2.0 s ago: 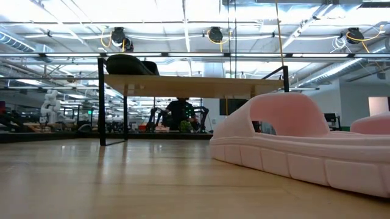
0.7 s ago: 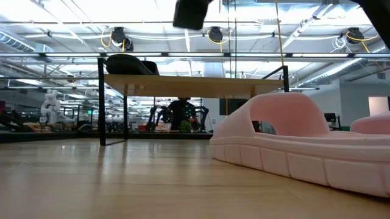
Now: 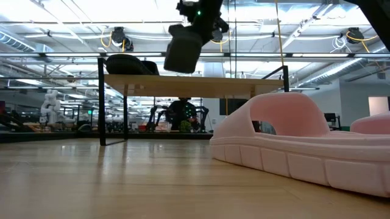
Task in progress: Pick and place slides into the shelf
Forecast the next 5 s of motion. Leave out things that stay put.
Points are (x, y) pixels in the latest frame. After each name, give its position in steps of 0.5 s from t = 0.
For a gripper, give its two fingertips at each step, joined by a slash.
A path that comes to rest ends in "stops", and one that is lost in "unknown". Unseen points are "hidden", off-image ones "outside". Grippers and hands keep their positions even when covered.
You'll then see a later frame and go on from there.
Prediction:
black slide sandal: (132, 67) (132, 67) (132, 67) (132, 67) (131, 67) (131, 68) (130, 67) (126, 66) (121, 65) (117, 65) (116, 64)
black slide sandal: (183, 52) (184, 56) (185, 58) (185, 57) (183, 61) (178, 68) (176, 69) (172, 69) (169, 68) (166, 68) (165, 68)
wooden shelf with black frame: (193, 90) (193, 90) (193, 90) (193, 90) (192, 90) (191, 91) (190, 91) (187, 90) (182, 89) stops
robot's right gripper: (193, 52)/(193, 52) (195, 58)/(195, 58) (198, 62)/(198, 62) (201, 64)/(201, 64) (196, 68)/(196, 68) (191, 73)/(191, 73) (188, 74)/(188, 74) (183, 73)/(183, 73) (178, 73)/(179, 73) (171, 73)/(176, 73) (174, 75)/(179, 75)

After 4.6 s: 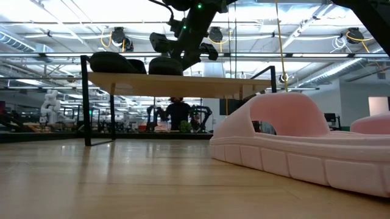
black slide sandal: (166, 68) (165, 68) (165, 68) (163, 68) (162, 67) (162, 66) (160, 66) (156, 66) stops
robot's right gripper: (172, 73)/(177, 73) (176, 76)/(181, 77) (178, 79)/(183, 79) (177, 78)/(182, 78) (178, 71)/(183, 71) (178, 68)/(183, 69) (176, 67)/(181, 68) (179, 50)/(184, 52) (201, 55)/(205, 55) (222, 41)/(226, 40) (241, 0)/(245, 1)

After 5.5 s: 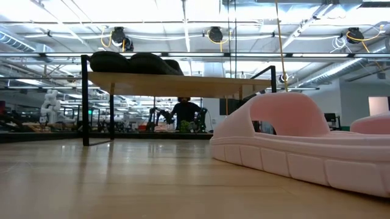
pink slide sandal: (300, 144) (300, 144) (300, 144) (300, 144) (297, 136) (288, 99) (270, 17) (255, 7) (224, 46) (214, 63) (215, 69)
robot's left gripper: outside (285, 37)/(309, 22) (260, 78)/(279, 76) (254, 98)/(272, 100) (230, 106)/(244, 111) (231, 109)/(232, 110) outside outside (206, 44)/(206, 44) (201, 61)/(201, 61) (202, 68)/(202, 68)

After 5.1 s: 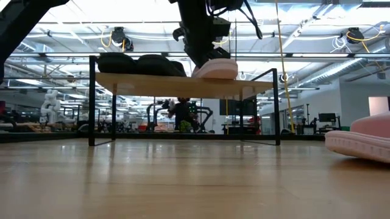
black slide sandal: (122, 65) (115, 64) (111, 64) (107, 64) (101, 62) stops
black slide sandal: (160, 67) (155, 67) (151, 67) (149, 68) (143, 68) stops
pink slide sandal: (215, 70) (205, 70) (197, 71) (191, 70) (186, 67) (186, 70) stops
wooden shelf with black frame: (183, 90) (177, 90) (172, 90) (168, 90) (163, 89) stops
robot's left gripper: (202, 67)/(202, 67) (187, 66)/(187, 66) (185, 67)/(185, 67) (179, 66)/(179, 66) (175, 65)/(175, 65) (173, 73)/(173, 74) (171, 69)/(172, 71) (170, 66)/(173, 69) (169, 18)/(173, 19) outside outside
robot's right gripper: outside outside outside outside outside outside outside outside outside outside outside/(388, 72)

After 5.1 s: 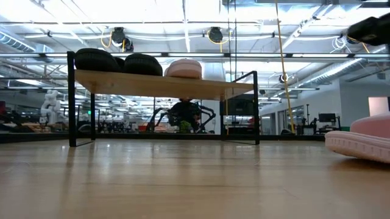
pink slide sandal: (379, 139) (379, 139) (379, 139) (379, 139) (379, 139) (379, 139) (379, 139) (377, 140) (377, 140) (380, 138) (376, 129)
robot's right gripper: outside outside outside outside outside outside outside outside outside/(385, 114) outside/(368, 104) outside/(381, 103)

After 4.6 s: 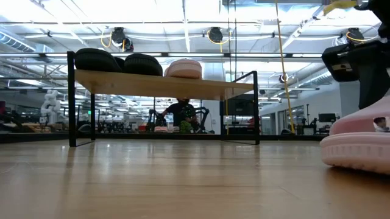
pink slide sandal: (380, 138) (368, 119) (327, 60) (285, 8) (245, 5) (227, 17) (222, 30) (219, 47) (219, 60) (219, 67) (220, 71)
robot's right gripper: outside/(369, 107) (382, 98)/(379, 98) (300, 52)/(299, 52) outside outside (230, 12)/(230, 12) (231, 22)/(231, 22) (228, 39)/(228, 39) (228, 47)/(228, 47) (225, 54)/(225, 54) (225, 69)/(225, 69)

